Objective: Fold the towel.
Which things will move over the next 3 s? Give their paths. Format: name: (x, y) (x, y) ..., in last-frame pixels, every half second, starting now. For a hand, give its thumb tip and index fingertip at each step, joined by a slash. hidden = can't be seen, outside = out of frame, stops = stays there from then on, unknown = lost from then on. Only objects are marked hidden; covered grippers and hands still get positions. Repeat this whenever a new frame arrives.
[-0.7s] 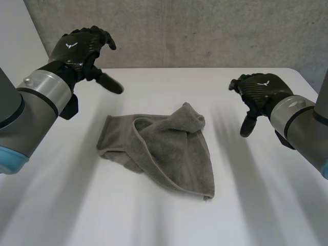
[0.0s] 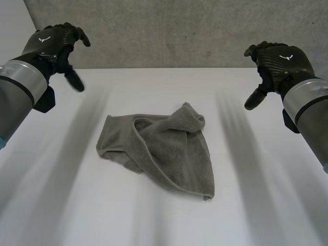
gray towel: (162, 147) (162, 147) (162, 147) (162, 147) (160, 126) (141, 93) (117, 90)
left hand: (81, 89)/(88, 45) (88, 93)/(89, 52) (110, 129)/(124, 96) (128, 146)/(145, 124) (127, 108)/(135, 95) (105, 76)/(109, 62) (89, 98)/(94, 86)
right hand: (248, 107)/(246, 54) (250, 99)/(248, 45) (230, 173)/(211, 125) (213, 211)/(189, 176) (206, 146)/(192, 125) (204, 78)/(188, 57) (201, 105)/(180, 82)

